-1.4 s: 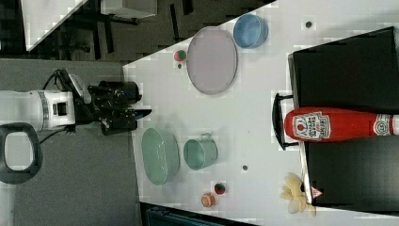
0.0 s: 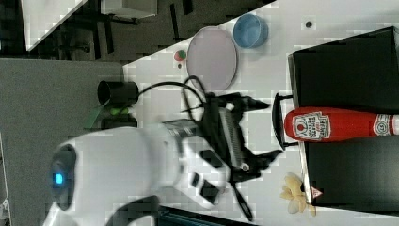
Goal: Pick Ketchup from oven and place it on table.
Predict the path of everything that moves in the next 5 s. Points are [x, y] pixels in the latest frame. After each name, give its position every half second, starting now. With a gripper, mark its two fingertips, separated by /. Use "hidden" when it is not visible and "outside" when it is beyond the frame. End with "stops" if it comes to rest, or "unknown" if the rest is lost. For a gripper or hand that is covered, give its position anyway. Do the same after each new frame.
red ketchup bottle: [340, 124] [339, 123] [338, 123] [326, 120] [224, 107] [146, 98] [209, 123] [234, 120] [250, 119] stops
black robot gripper: [282, 151]/[271, 105] [294, 147]/[285, 106] [306, 142]/[298, 107] [305, 137]/[298, 108] [211, 127]/[203, 105] [142, 118]/[132, 104] [206, 137]/[199, 122] [230, 135]/[224, 121] [234, 124]/[225, 109] [194, 106]/[178, 86] [150, 106]/[134, 81]

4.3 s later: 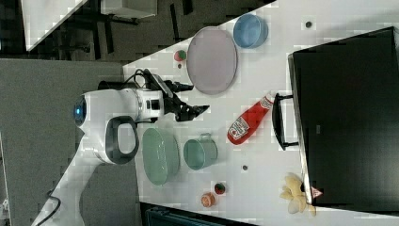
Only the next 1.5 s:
black robot gripper: [209, 106]/[194, 87] [166, 106]/[150, 83] [151, 114]/[136, 89] [156, 125]/[144, 99]

